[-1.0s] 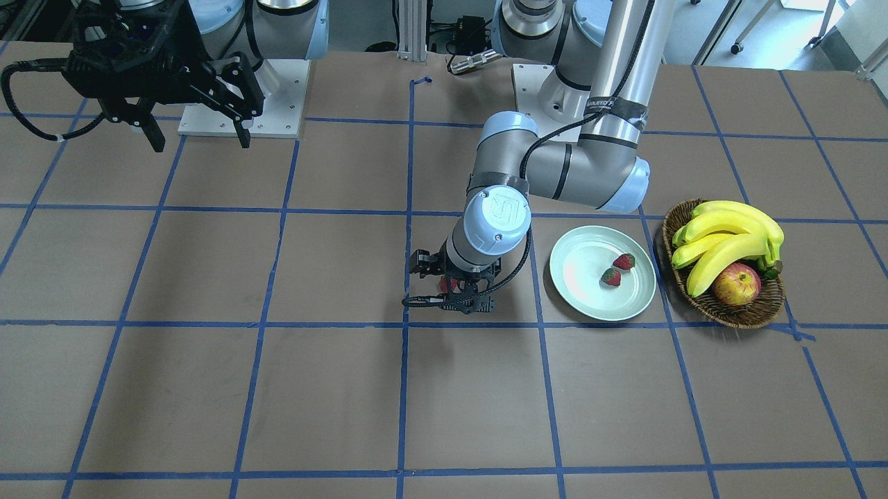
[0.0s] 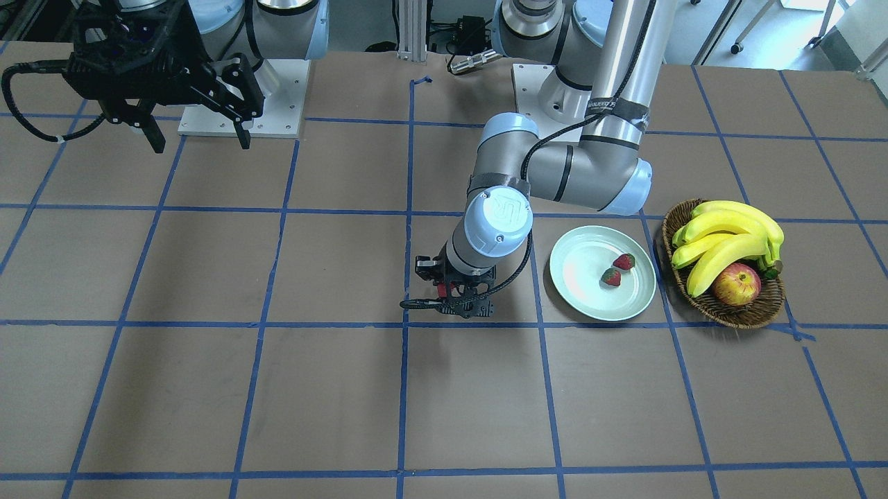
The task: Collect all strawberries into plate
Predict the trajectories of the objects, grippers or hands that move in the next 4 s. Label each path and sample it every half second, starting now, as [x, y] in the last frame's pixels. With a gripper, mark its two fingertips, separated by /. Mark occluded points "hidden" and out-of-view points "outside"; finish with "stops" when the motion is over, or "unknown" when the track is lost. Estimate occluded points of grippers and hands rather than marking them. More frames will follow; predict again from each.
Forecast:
red strawberry: [444, 288] [504, 284] [565, 279] [605, 274] [582, 264] [566, 258] stops
robot's left gripper: [451, 282]/[436, 281] [515, 298]/[498, 297] [599, 280]/[582, 279] [620, 263]/[594, 263] [654, 259]/[601, 260] [696, 224]/[633, 226] [714, 189]/[646, 191] [692, 193]/[624, 193] [659, 191]/[591, 186]

